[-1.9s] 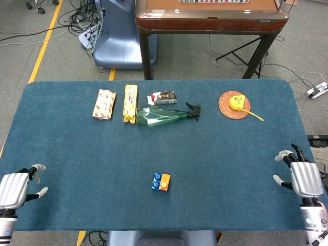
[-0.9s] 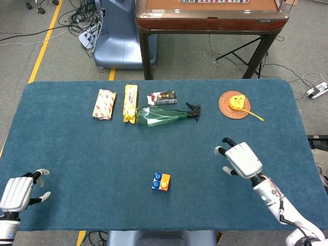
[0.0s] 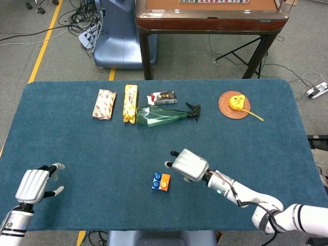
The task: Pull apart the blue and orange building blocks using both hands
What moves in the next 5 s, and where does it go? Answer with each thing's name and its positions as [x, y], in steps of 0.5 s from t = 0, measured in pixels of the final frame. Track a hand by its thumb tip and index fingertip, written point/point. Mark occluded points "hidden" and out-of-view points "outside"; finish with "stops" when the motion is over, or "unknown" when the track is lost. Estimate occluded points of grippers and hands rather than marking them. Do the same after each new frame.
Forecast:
blue building block: [160, 182] [160, 182] [160, 182] [160, 182] [160, 182] [161, 183] [161, 183] [160, 181] [157, 177] [153, 167] [149, 156]
orange building block: [165, 182] [165, 182] [165, 182] [165, 182] [165, 182] [165, 183] [167, 183] [167, 183] [165, 180] [162, 170] [159, 159]
left robot hand: [63, 187]/[64, 167] [64, 188]/[66, 168] [65, 189]/[67, 169] [66, 189]/[67, 170] [67, 190]/[68, 171] [67, 191]/[68, 172] [68, 192]/[69, 172] [68, 191]/[70, 172] [72, 188]/[73, 167] [81, 182]/[81, 158] [93, 171]/[90, 144]
right robot hand: [184, 179]/[166, 166] [180, 186]/[159, 174] [176, 188]/[154, 177] [174, 190]/[151, 179] [172, 190]/[150, 179] [171, 190]/[151, 180] [170, 189]/[153, 179] [170, 188]/[154, 176] [169, 185]/[154, 171] [166, 177]/[156, 163] [162, 167]/[158, 154]

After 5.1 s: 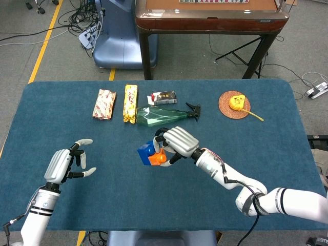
blue building block: [148, 154] [141, 145] [134, 143] [132, 144] [132, 145] [131, 148] [130, 150] [129, 150] [128, 150] [125, 152] [125, 158]
orange building block: [158, 157] [150, 149] [142, 147] [140, 148] [139, 149] [138, 151] [137, 152] [138, 152] [139, 152] [145, 148] [166, 144]
left robot hand: [95, 169]/[92, 141] [112, 161]/[106, 128] [122, 160]/[117, 124] [127, 161]/[121, 126] [128, 160]/[122, 128] [128, 160]/[125, 134] [130, 161]/[126, 138] [130, 161]/[126, 140] [129, 161]/[125, 140] [125, 162]/[121, 142] [124, 168]/[121, 148]
right robot hand: [161, 165]/[157, 151] [153, 157]/[151, 143] [144, 154]/[144, 141] [141, 154]/[142, 141] [140, 155]/[141, 142] [139, 157]/[140, 144] [138, 159]/[139, 146] [139, 159]/[140, 146] [140, 158]/[141, 145] [146, 155]/[147, 142] [166, 151]/[166, 138]

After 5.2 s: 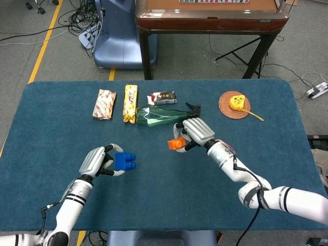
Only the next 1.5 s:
blue building block: [125, 161] [126, 172] [118, 189] [117, 192]
left robot hand: [124, 171]/[122, 151] [120, 170]/[116, 135] [93, 164]/[85, 128] [63, 164]/[54, 128]
right robot hand: [176, 150]/[176, 137] [201, 147]/[190, 115] [225, 149]/[216, 117] [263, 159]/[261, 128]

